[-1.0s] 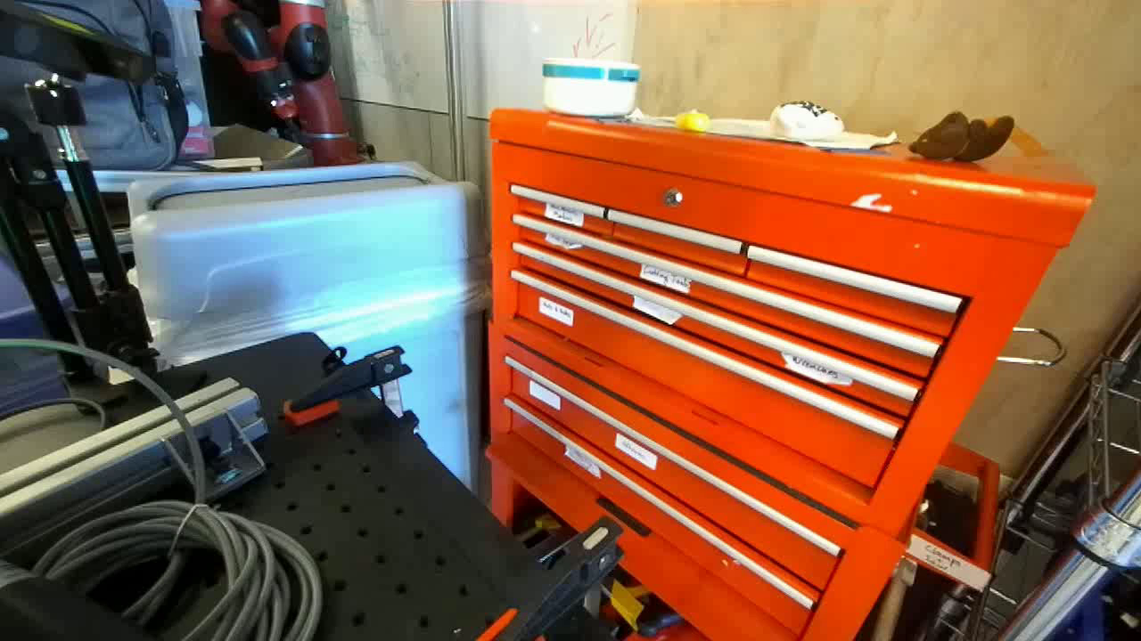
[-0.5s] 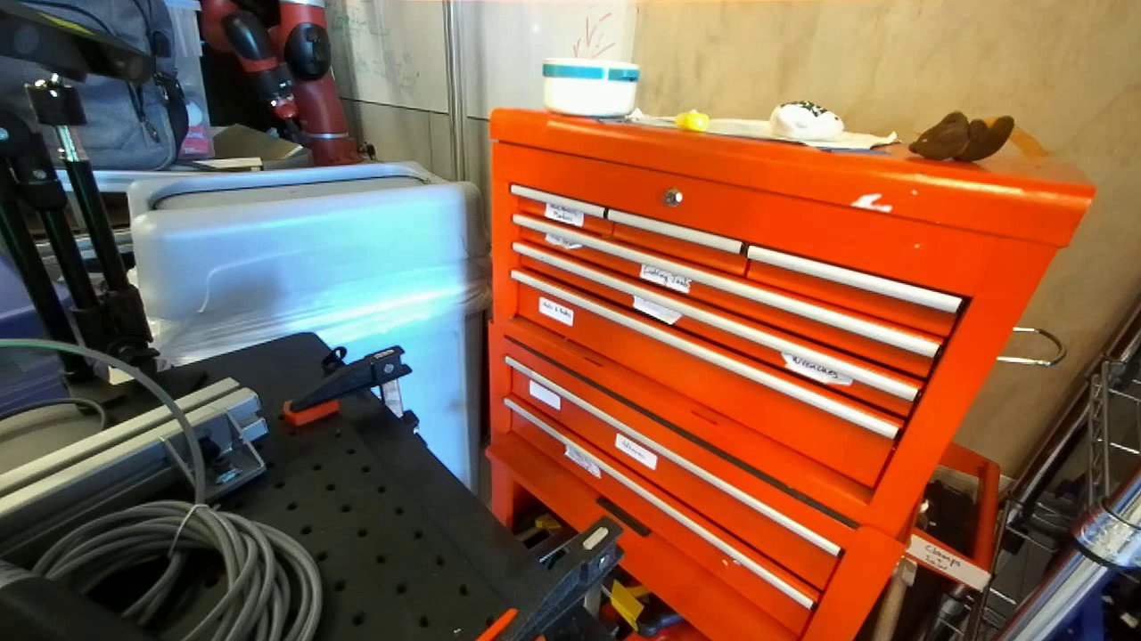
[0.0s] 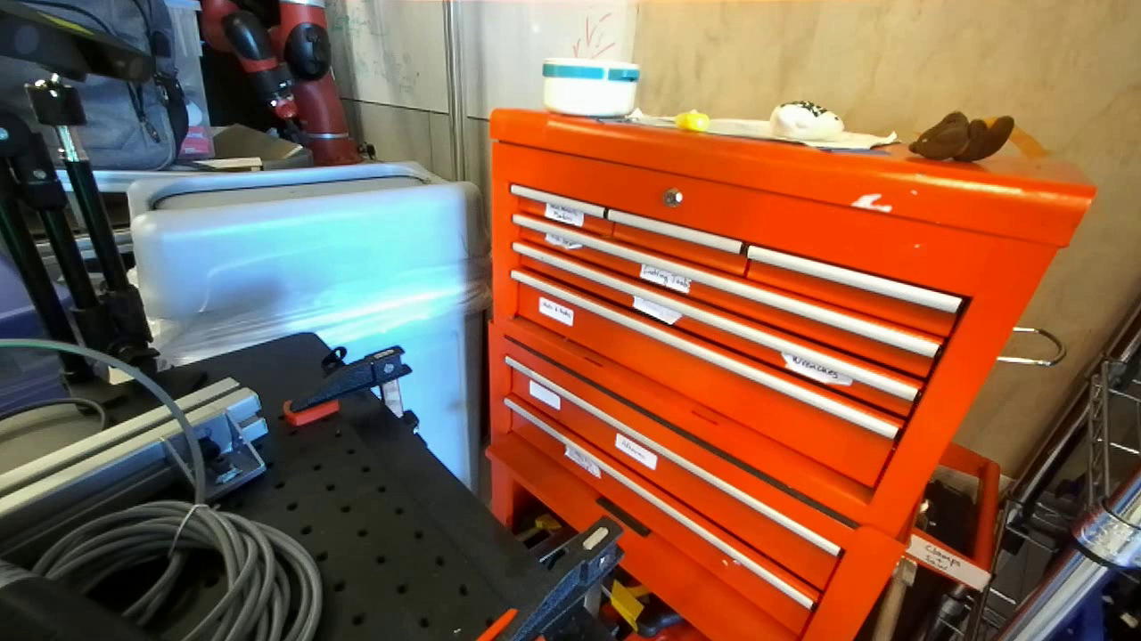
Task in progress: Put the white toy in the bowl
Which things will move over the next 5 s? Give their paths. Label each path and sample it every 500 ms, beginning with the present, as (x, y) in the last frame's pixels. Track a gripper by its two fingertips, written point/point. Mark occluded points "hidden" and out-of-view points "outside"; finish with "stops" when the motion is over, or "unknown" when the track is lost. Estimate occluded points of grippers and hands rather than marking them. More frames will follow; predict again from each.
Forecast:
robot gripper: outside outside outside outside (704, 51)/(775, 47) (778, 56)/(826, 62) (801, 54)/(819, 84) (810, 79)/(788, 112) (817, 69)/(785, 110) (825, 96)/(808, 123) (811, 92)/(811, 104)

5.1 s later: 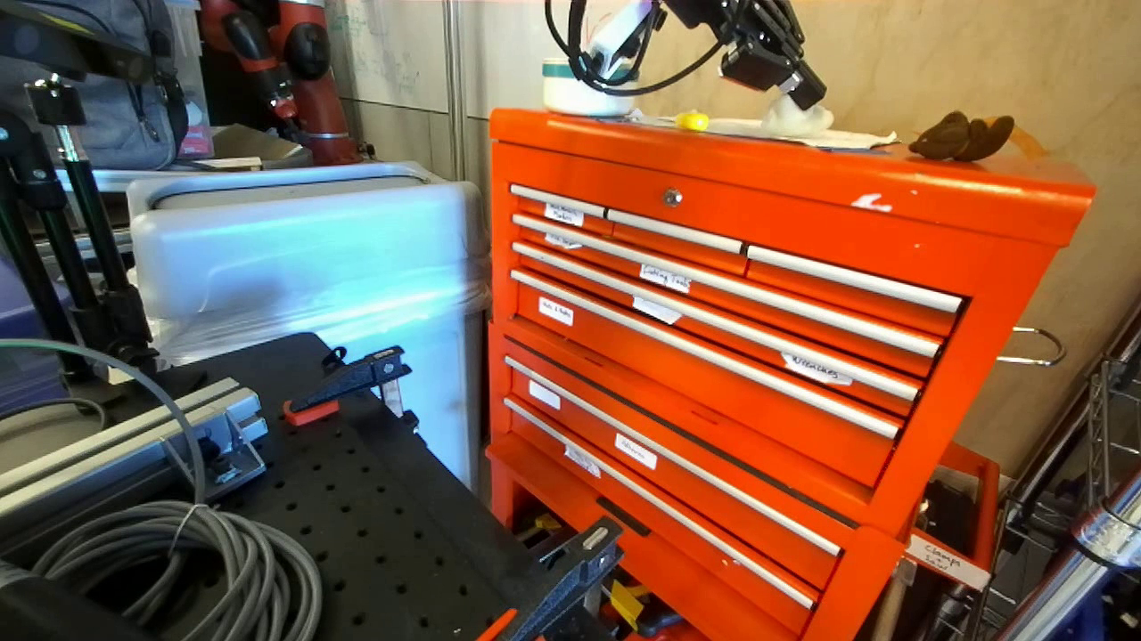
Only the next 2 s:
white plush toy: (797, 114) (784, 23) (656, 3) (587, 26) (582, 63)
robot gripper: (809, 91)/(811, 101) outside outside (587, 16)/(587, 25) (595, 23)/(589, 34)

